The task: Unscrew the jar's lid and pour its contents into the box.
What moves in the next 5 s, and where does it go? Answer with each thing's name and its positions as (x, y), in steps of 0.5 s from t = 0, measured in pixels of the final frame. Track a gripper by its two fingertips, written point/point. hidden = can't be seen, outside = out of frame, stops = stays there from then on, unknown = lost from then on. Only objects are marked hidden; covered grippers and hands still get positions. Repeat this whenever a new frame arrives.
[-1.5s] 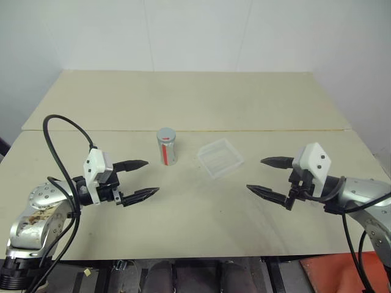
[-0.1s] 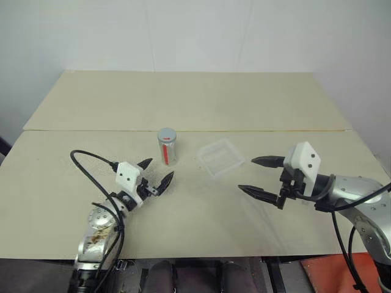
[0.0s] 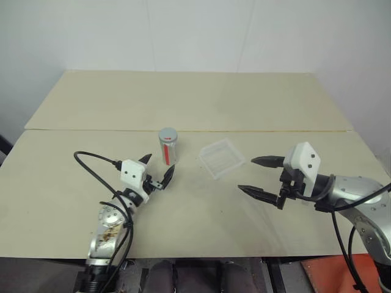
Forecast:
silver jar with red stripe: (168, 149) (168, 149) (168, 149) (168, 149) (168, 149) (170, 150) (165, 139) (169, 134) (184, 143) stops
grey lid with red mark: (167, 135) (167, 135) (167, 135) (167, 135) (167, 135) (169, 136) (163, 123) (166, 115) (183, 127) stops
left gripper: (152, 154)/(175, 164) (155, 148)/(179, 157) (159, 143)/(183, 150) (158, 141)/(183, 146) (159, 134)/(185, 139) (163, 136)/(180, 138) (167, 125)/(179, 134) (184, 123)/(186, 140) (199, 133)/(200, 149) stops
right gripper: (251, 161)/(238, 186) (252, 160)/(238, 185) (253, 159)/(239, 184) (254, 159)/(239, 185) (253, 161)/(239, 187) (253, 161)/(239, 187) (245, 146)/(231, 173) (210, 107)/(189, 133) (186, 112)/(170, 139) (183, 114)/(167, 137) (179, 116)/(166, 135)

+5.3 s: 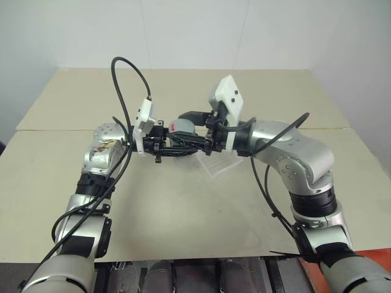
silver jar with red stripe: (183, 145) (179, 162) (173, 173) (175, 159) (175, 149) (173, 148) (168, 148) (165, 149) (171, 149) stops
grey lid with red mark: (181, 128) (179, 145) (172, 156) (174, 142) (174, 132) (172, 131) (166, 132) (164, 132) (169, 132) stops
left gripper: (197, 134)/(199, 151) (194, 152)/(194, 170) (188, 165)/(186, 186) (189, 149)/(190, 166) (189, 138)/(191, 154) (186, 137)/(189, 153) (182, 137)/(184, 152) (180, 139)/(181, 154) (185, 138)/(187, 154) stops
right gripper: (178, 117)/(166, 134) (170, 133)/(169, 155) (167, 140)/(176, 172) (173, 124)/(165, 151) (177, 114)/(157, 137) (176, 117)/(157, 139) (189, 115)/(171, 137) (205, 118)/(187, 139) (179, 114)/(161, 137) (170, 112)/(151, 136) (176, 116)/(157, 139)

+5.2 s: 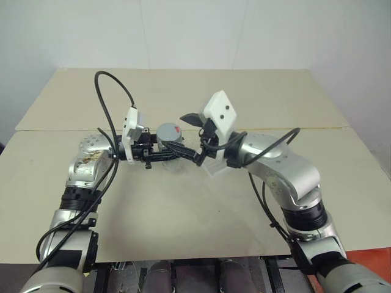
right gripper: (180, 118)/(161, 142) (197, 112)/(178, 133) (198, 114)/(180, 139) (179, 115)/(161, 141) (173, 113)/(154, 137) (179, 116)/(160, 140) (184, 119)/(166, 143) (197, 122)/(180, 145) (189, 121)/(173, 147) (176, 116)/(160, 139) (167, 117)/(154, 135)

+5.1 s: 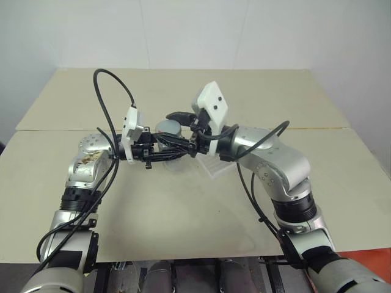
silver jar with red stripe: (171, 149) (171, 156) (163, 148) (167, 145) (182, 131) (210, 115) (219, 121) (223, 120) (196, 126) (174, 133) (171, 143)
grey lid with red mark: (168, 129) (177, 112) (264, 137) (269, 164) (273, 166) (279, 167) hidden hidden hidden hidden hidden
left gripper: (185, 138)/(188, 153) (185, 146)/(186, 161) (177, 138)/(180, 152) (180, 134)/(183, 148) (193, 120)/(196, 134) (218, 105)/(220, 117) (229, 118)/(233, 123) (235, 121)/(241, 120) (199, 121)/(210, 123) (170, 124)/(185, 128) (170, 136)/(186, 139)
right gripper: (166, 117)/(153, 134) (177, 98)/(162, 116) (269, 130)/(254, 134) (274, 154)/(257, 161) (275, 152)/(256, 167) (269, 147)/(256, 169) (268, 144)/(254, 166) (266, 141)/(252, 163) (260, 138)/(246, 160) (255, 136)/(241, 158) (254, 136)/(239, 158)

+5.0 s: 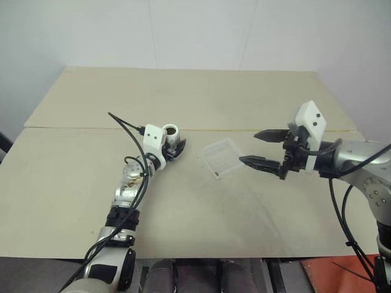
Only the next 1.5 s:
left gripper: (170, 136)/(186, 139) (156, 138)/(174, 151) (146, 141)/(156, 163) (136, 143)/(138, 175)
right gripper: (254, 136)/(239, 158) (255, 140)/(240, 163) (257, 145)/(242, 168) (258, 151)/(244, 174)

